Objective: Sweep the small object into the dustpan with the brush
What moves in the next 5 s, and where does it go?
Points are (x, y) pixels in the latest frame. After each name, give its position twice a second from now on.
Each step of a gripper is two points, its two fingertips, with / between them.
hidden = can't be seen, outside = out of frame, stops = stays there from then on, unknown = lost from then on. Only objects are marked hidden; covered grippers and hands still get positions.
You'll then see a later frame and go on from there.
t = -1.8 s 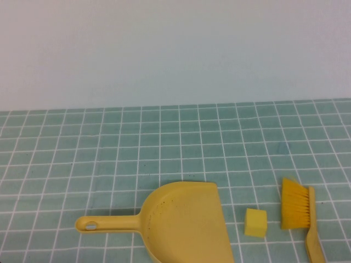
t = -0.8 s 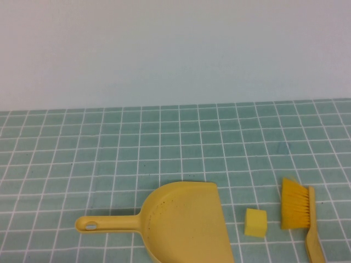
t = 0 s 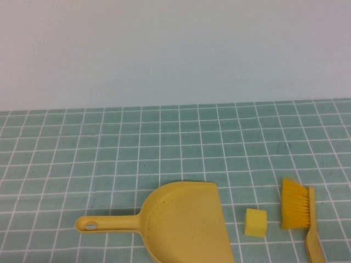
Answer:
robot's left gripper: outside outside outside outside outside outside outside (81, 183)/(81, 183) (82, 200)/(82, 200) (114, 192)/(117, 207) (121, 198)/(127, 226)
robot's right gripper: outside outside outside outside outside outside outside outside (331, 222)/(331, 222) (325, 229)/(325, 229) (333, 238)/(333, 238)

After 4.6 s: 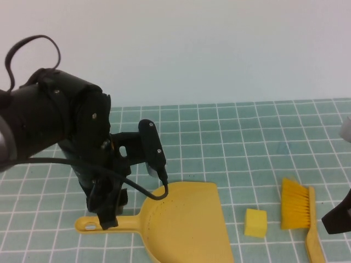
yellow hand brush: (304, 224) (304, 224) (304, 224) (304, 224) (304, 224) (304, 224) (304, 224) (304, 224) (317, 202) (339, 164) (339, 150)
robot's left gripper: (112, 190)/(116, 215) (122, 202)/(128, 229) (122, 217)/(126, 243) (114, 231)/(114, 231) (113, 224)/(114, 240) (130, 174)/(139, 199) (154, 154)/(169, 175) (162, 156)/(177, 177) (189, 154)/(207, 170) (304, 101)/(320, 83) (311, 109)/(326, 92)
robot's right gripper: (327, 229)/(327, 229) (335, 247)/(335, 247) outside outside (350, 261)/(350, 261) outside outside outside outside outside outside

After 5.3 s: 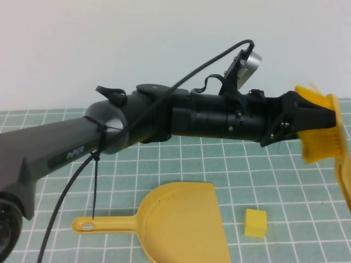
yellow hand brush: (331, 152) (327, 153) (321, 156) (314, 159) (309, 161) (304, 160) (297, 150) (300, 143) (299, 143) (299, 144) (297, 147)
robot's left gripper: (328, 119)/(347, 104) (346, 118)/(347, 117) (348, 118)/(348, 118) (333, 111)/(333, 111) (337, 115)/(337, 115) (336, 118)/(336, 118) (320, 101)/(320, 101) (323, 91)/(323, 91) (324, 92)/(324, 92) (324, 92)/(324, 92) (317, 116)/(329, 86)
robot's right gripper: outside outside (343, 243)/outside outside (320, 194)/(332, 181) (314, 210)/(320, 188) (324, 225)/(334, 207) (321, 223)/(331, 213) (307, 239)/(314, 225) (309, 233)/(311, 228) (309, 236)/(311, 232)

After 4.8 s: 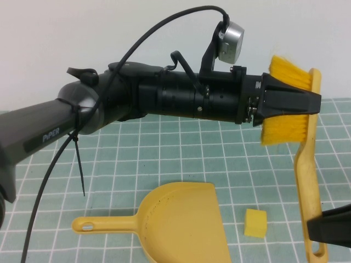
yellow dustpan: (171, 226) (171, 226) (171, 226) (171, 226) (171, 226) (171, 226) (170, 225) (172, 222) (180, 214) (174, 227) (171, 234)
yellow hand brush: (299, 145) (303, 139) (325, 110) (344, 95) (339, 125) (319, 163) (310, 186) (319, 225) (298, 232) (283, 236) (271, 241)
small yellow cube: (256, 223) (256, 223) (256, 223) (256, 223) (256, 223) (256, 223) (256, 223) (256, 223) (253, 224) (242, 228) (231, 232)
robot's left gripper: (321, 99)/(325, 90) (317, 116)/(329, 85) (236, 147)/(257, 143) (142, 163)/(157, 190) (106, 208)/(111, 235) (112, 213)/(114, 240) (112, 231)/(113, 253) (108, 236)/(108, 237) (112, 230)/(112, 230) (100, 252)/(100, 252) (100, 252)/(100, 252)
robot's right gripper: (309, 233)/(312, 229) (308, 226)/(311, 222) (325, 205)/(331, 203) outside outside outside (345, 245)/outside outside outside outside outside

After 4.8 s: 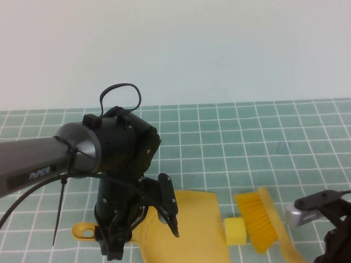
yellow hand brush: (273, 239) (269, 243) (257, 246) (231, 237) (258, 212) (260, 214) (262, 217) stops
small yellow cube: (236, 231) (223, 233) (205, 238) (174, 248) (176, 248) (177, 246) (178, 244) stops
robot's left gripper: (100, 252)/(100, 252) (101, 253)/(101, 253) (103, 254)/(103, 254) (105, 253)/(105, 253) (110, 250)/(110, 250) (109, 247)/(109, 247) (111, 230)/(115, 255) (116, 197)/(119, 202) (178, 137)/(178, 137) (216, 78)/(216, 78) (225, 84)/(225, 84)
robot's right gripper: outside outside outside outside outside outside (270, 253)/(292, 247) (338, 227)/(340, 225) outside outside outside

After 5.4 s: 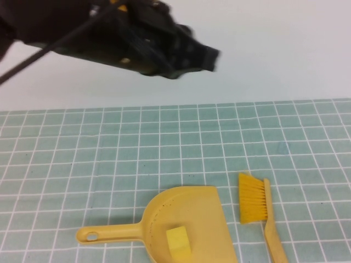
robot's left gripper: (199, 59)/(199, 59) (71, 6)/(71, 6) outside (1, 259)/(2, 259) outside outside stops

